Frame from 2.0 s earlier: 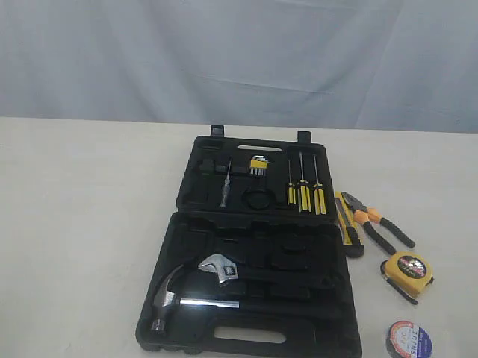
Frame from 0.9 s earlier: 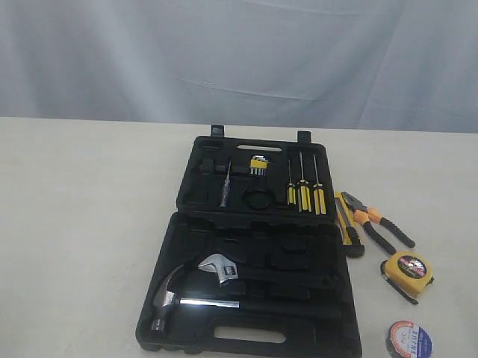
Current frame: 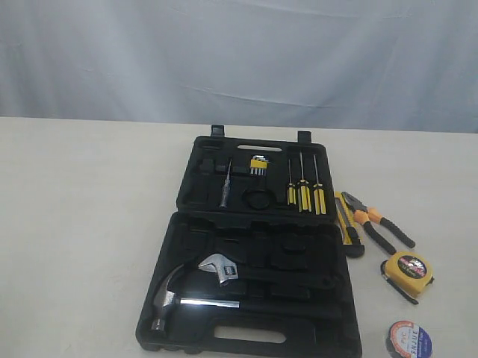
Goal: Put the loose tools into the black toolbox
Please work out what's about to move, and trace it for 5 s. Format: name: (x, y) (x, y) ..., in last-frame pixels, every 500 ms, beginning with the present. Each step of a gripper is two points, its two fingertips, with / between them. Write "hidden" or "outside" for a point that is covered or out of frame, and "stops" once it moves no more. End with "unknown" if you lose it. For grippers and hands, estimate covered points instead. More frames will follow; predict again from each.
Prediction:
roll of electrical tape with red and blue label: (409, 342) (409, 342) (409, 342) (409, 342) (409, 342) (409, 342) (410, 340) (413, 338) (404, 296) (351, 207) (285, 173)
robot's right gripper: outside (450, 274)/(451, 274) (448, 292)/(448, 292) (427, 312)/(477, 313) (400, 323)/(455, 320) (396, 347)/(450, 342) (388, 329)/(441, 326) (394, 344)/(435, 341) (392, 311)/(435, 310) (323, 191)/(362, 190) (252, 167)/(283, 162)

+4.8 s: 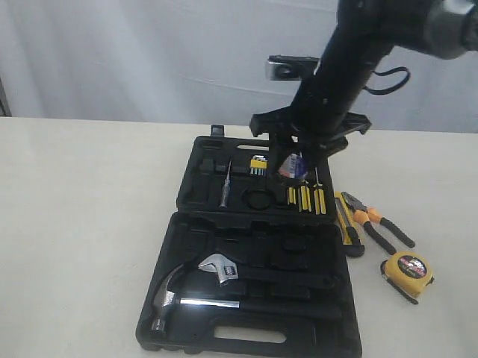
roll of electrical tape with red and blue label: (293, 166) (273, 184) (260, 195) stops
robot's right gripper: (270, 166)/(304, 164) (245, 184)/(274, 178) (244, 192)/(272, 186) (244, 199)/(272, 193) (239, 199)/(273, 191) (236, 192)/(272, 183) (253, 176)/(261, 174) (265, 172)/(266, 172) (261, 192)/(261, 192) (260, 199)/(261, 199) (256, 187)/(256, 187)

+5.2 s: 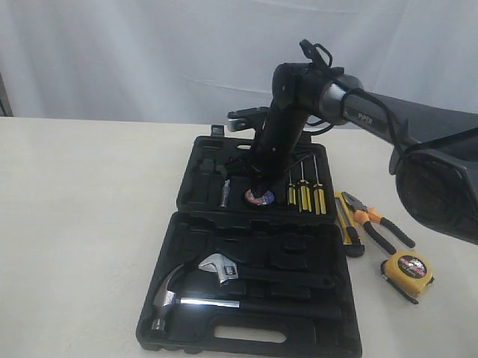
robot's right gripper: (255, 193)/(255, 193) (254, 193)/(254, 193) (254, 198)/(254, 198) (252, 185)/(252, 185) (262, 148)/(262, 148) (376, 165)/(376, 165) (384, 174)/(384, 174) (396, 179)/(396, 179) (416, 253)/(416, 253) (413, 261)/(413, 261) (410, 257)/(412, 257)

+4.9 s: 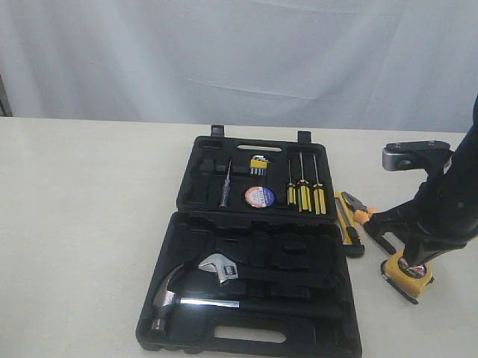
robot's right gripper: (411, 257)/(411, 257) (382, 258)/(436, 255) (394, 256)/(453, 264) (381, 260)/(435, 267) (377, 255)/(429, 259) (375, 268)/(425, 270) (379, 273)/(426, 272) (390, 283)/(436, 276) (392, 294)/(435, 281) (390, 271)/(426, 254) (390, 282)/(422, 263)

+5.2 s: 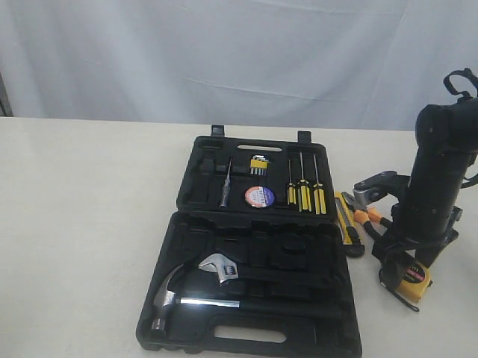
yellow tape measure: (407, 280) (409, 266) (410, 253) (360, 216) (248, 185) (219, 218) (195, 227) (189, 234) (191, 235) stops
robot's right gripper: (391, 283)/(422, 263) (393, 282)/(422, 266) (393, 278)/(424, 263) (344, 207)/(373, 186) (229, 197)/(250, 170) (211, 230)/(227, 199) (186, 241)/(200, 209) (182, 248)/(195, 215) (185, 251)/(198, 218) (185, 246)/(201, 211) (180, 208)/(182, 205)

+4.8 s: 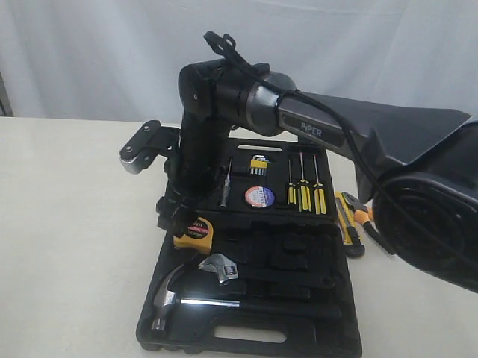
robot's right gripper: (175, 232)/(196, 198) (180, 215)/(180, 215) (180, 228)/(180, 228) (181, 226)/(181, 226) (186, 234)/(186, 234) (181, 197)/(181, 197) (242, 136)/(242, 136) (360, 178)/(360, 178) (352, 197)/(352, 197) (353, 195)/(353, 195) (346, 201)/(346, 201)

